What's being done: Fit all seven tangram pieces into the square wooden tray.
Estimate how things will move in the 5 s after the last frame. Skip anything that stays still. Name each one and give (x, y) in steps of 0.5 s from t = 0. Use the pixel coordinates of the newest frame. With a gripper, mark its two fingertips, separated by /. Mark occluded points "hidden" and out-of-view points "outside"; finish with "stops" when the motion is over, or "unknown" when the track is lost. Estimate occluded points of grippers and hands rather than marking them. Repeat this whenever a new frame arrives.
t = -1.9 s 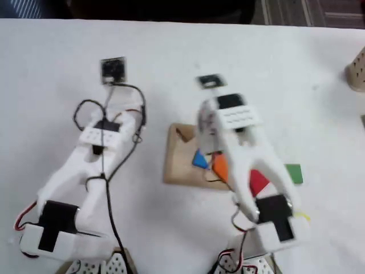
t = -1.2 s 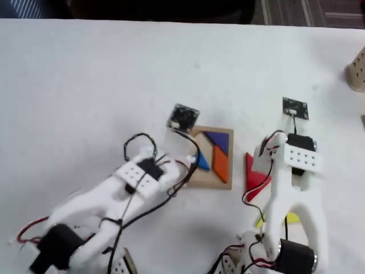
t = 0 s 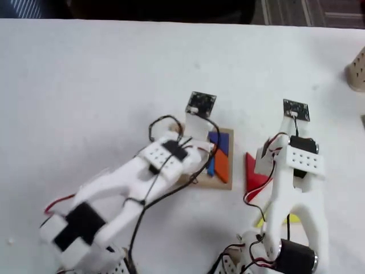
small blue triangle: (208, 166) hidden hidden hidden hidden hidden (209, 162) (210, 159) hidden hidden (210, 156)
left gripper: (194, 156)/(200, 158) (198, 170)/(203, 173) (201, 169)/(206, 171) (203, 167)/(208, 170) (202, 162)/(207, 164) (201, 157)/(206, 159) (199, 158)/(204, 159) (197, 166)/(202, 168) (201, 165)/(206, 167) (202, 164)/(207, 166) (171, 148)/(177, 150)

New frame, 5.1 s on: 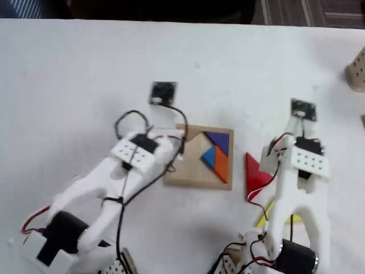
green square: hidden hidden hidden (291, 174) (288, 174) (269, 172) (226, 166) (196, 163) (192, 162) (189, 160) (189, 160)
left gripper: (164, 144)/(169, 146) (151, 139)/(157, 140) (139, 134)/(145, 134) (129, 130)/(136, 130) (129, 130)/(136, 130) (127, 129)/(133, 129) (121, 128)/(127, 128) (120, 129)/(126, 128) (130, 133)/(136, 133) (140, 137)/(146, 137) (176, 161)/(182, 163)
right gripper: (266, 172)/(289, 176) (270, 172)/(294, 177) (273, 172)/(298, 178) (275, 172)/(301, 178) (276, 171)/(298, 177) (259, 170)/(279, 174) (216, 167)/(235, 164) (195, 168)/(215, 160) (219, 167)/(239, 162) (242, 166)/(263, 164) (259, 177)/(281, 179)

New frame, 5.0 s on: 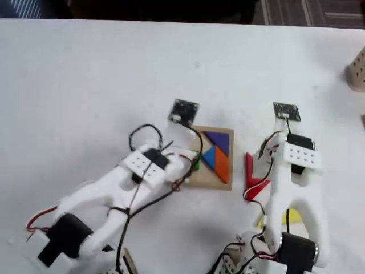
green square: (189, 160) hidden (190, 158) (190, 156) (191, 155) (192, 153) (198, 147) (202, 142) (204, 140) stops
left gripper: (176, 161)/(182, 163) (181, 169)/(186, 171) (178, 162)/(183, 165) (176, 156)/(182, 158) (178, 154)/(183, 156) (180, 158)/(185, 161) (188, 154)/(193, 156) (192, 149)/(198, 151) (194, 147)/(199, 149) (193, 147)/(198, 149) (167, 139)/(173, 140)

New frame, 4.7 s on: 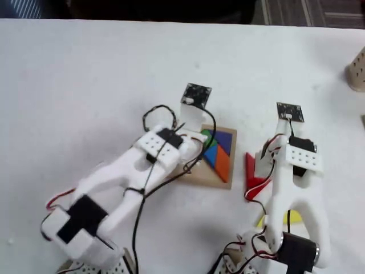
large yellow triangle: (280, 214) (280, 214) (280, 214) (280, 214) (280, 214) (280, 214) (280, 214) (280, 214) (289, 214) (298, 215) (313, 213)
left gripper: (188, 146)/(194, 148) (153, 134)/(159, 135) (126, 130)/(132, 130) (107, 131)/(114, 130) stops
right gripper: (262, 177)/(283, 180) (263, 180)/(285, 184) (274, 185)/(294, 192) (288, 191)/(308, 202) (292, 196)/(312, 209) (288, 201)/(306, 213) (277, 212)/(296, 210) (266, 223)/(287, 208) (277, 223)/(296, 208) (288, 223)/(306, 208) (301, 213)/(320, 217)

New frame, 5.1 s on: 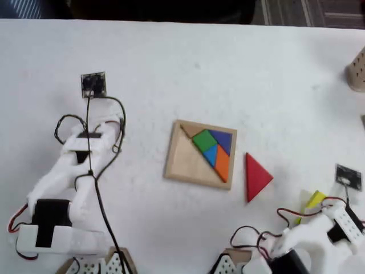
large yellow triangle: (316, 213) (312, 205) (312, 203) hidden hidden hidden hidden (310, 188) (311, 189) (311, 189) hidden
right gripper: (303, 210)/(323, 219) (299, 204)/(318, 216) (302, 195)/(319, 210) (301, 183)/(318, 198) (297, 168)/(317, 182) (293, 154)/(315, 166) (298, 182)/(319, 180) (301, 199)/(322, 189) (300, 200)/(321, 191) (299, 200)/(322, 192) (298, 192)/(323, 189)

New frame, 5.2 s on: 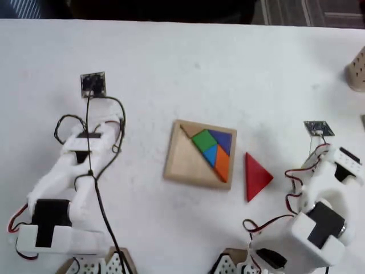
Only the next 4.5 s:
large yellow triangle: hidden (313, 183) (312, 178) (315, 179) (315, 179) (319, 182) (339, 194) (359, 209) hidden (363, 198)
right gripper: (298, 187)/(324, 188) (291, 175)/(318, 183) (291, 172)/(318, 181) (293, 171)/(321, 183) (294, 172)/(321, 183) (299, 174)/(325, 184) (324, 181)/(346, 196) (350, 194)/(364, 212) (348, 194)/(364, 210) (352, 184)/(364, 200)

